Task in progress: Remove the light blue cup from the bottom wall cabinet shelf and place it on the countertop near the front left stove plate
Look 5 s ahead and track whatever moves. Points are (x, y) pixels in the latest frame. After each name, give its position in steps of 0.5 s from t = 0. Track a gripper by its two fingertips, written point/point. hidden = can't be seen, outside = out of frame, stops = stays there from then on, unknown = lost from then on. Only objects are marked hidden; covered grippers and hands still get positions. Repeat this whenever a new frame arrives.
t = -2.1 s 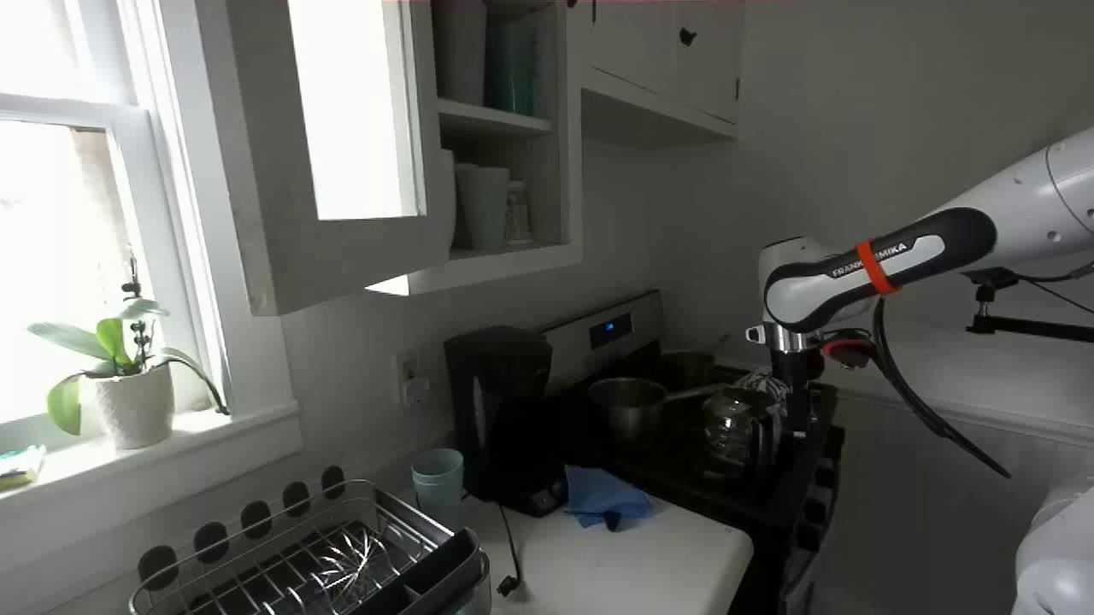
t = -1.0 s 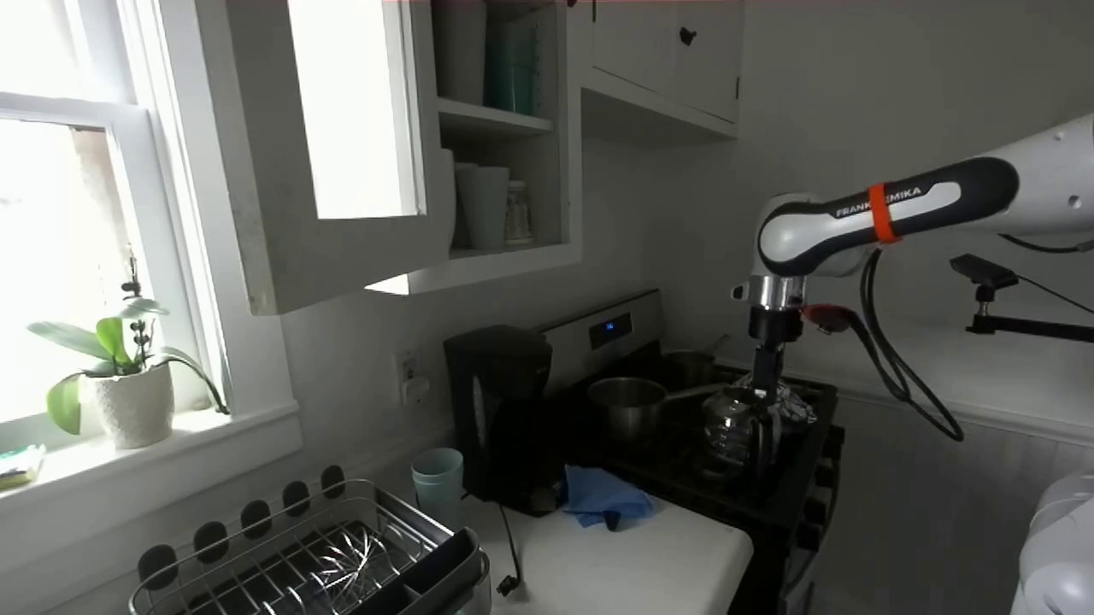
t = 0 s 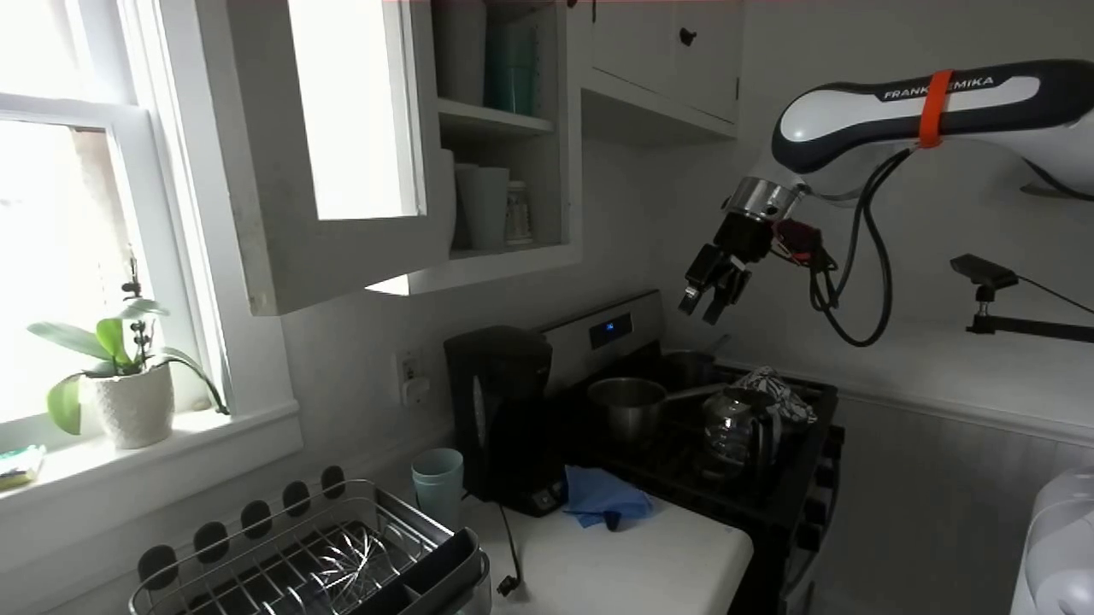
gripper: (708, 323)/(685, 314) (703, 312)/(681, 303) (678, 260)/(654, 248) (626, 219)/(597, 203) (614, 211)/(584, 194) (609, 211)/(579, 192) (583, 206)/(553, 176) (563, 197)/(532, 159) (548, 195)/(515, 156) (538, 199)/(505, 159) (531, 205)/(497, 167)

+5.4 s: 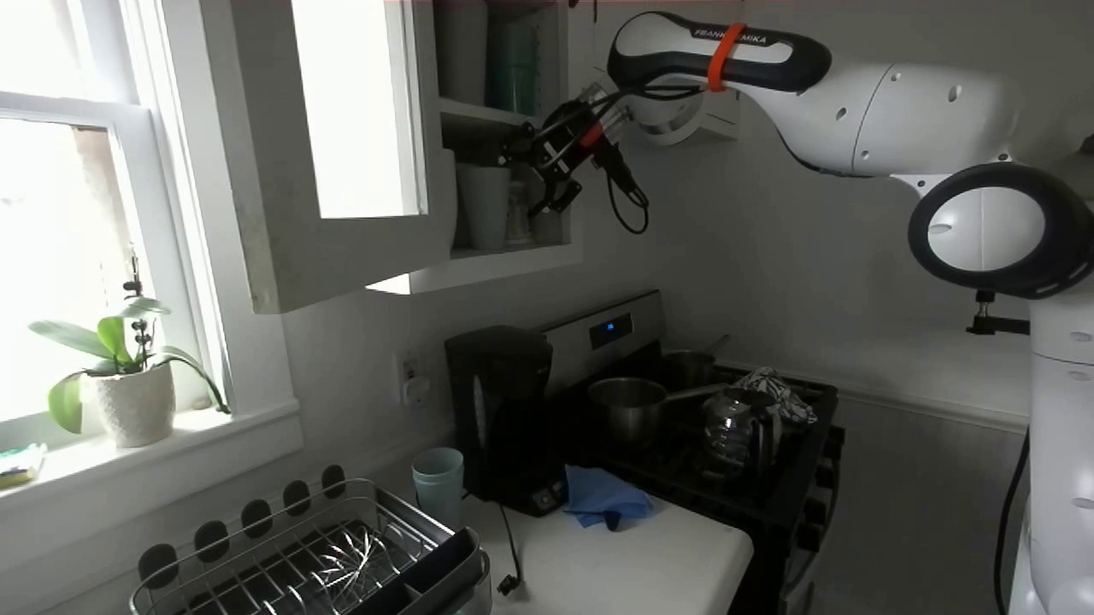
light blue cup: (484, 207) (489, 207) (495, 205) (502, 202) (508, 200) (527, 195) (553, 196) (589, 211) (622, 280) (641, 337) (647, 369)
gripper: (528, 217)/(493, 180) (533, 222)/(496, 189) (532, 222)/(503, 198) (521, 216)/(512, 209) (525, 214)/(523, 212) (545, 209)/(543, 208) (566, 209)/(565, 207) (599, 220)/(598, 218) (632, 292)/(631, 291) (653, 343)/(652, 342) (655, 355)/(654, 354)

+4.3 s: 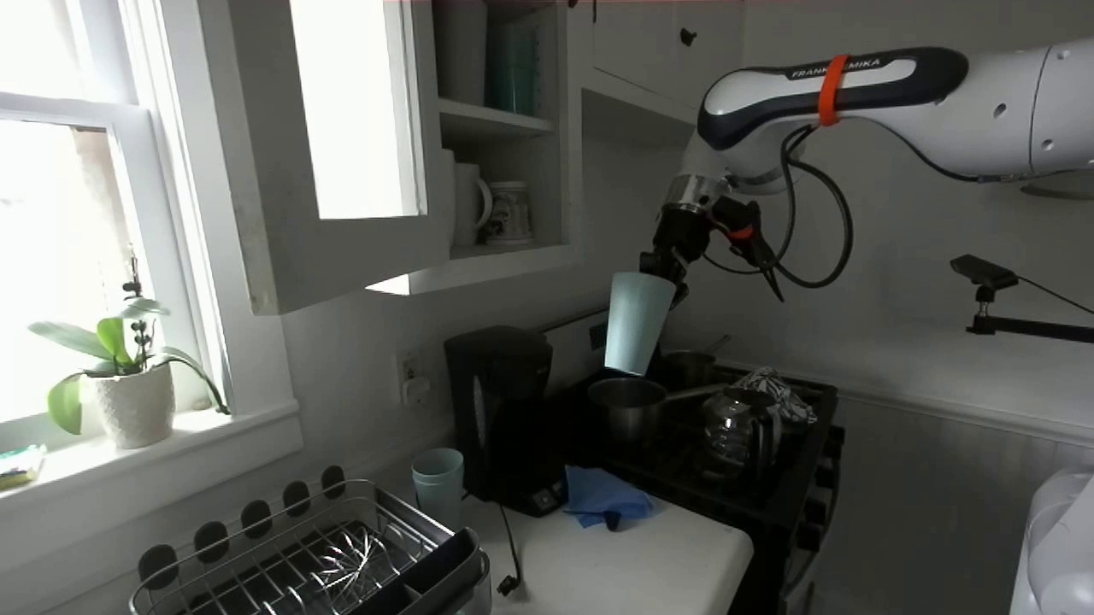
light blue cup: (638, 321) (644, 354) (653, 394) (656, 455) (639, 487) (633, 513) (637, 526) (643, 529) stops
gripper: (647, 330)/(645, 329) (653, 342)/(652, 341) (665, 392)/(664, 391) (675, 449)/(674, 449) (648, 475)/(647, 475) (646, 503)/(645, 504) (652, 515)/(650, 516) (659, 510)/(645, 519) (665, 494)/(635, 513) (671, 480)/(641, 499) (683, 430)/(652, 446)

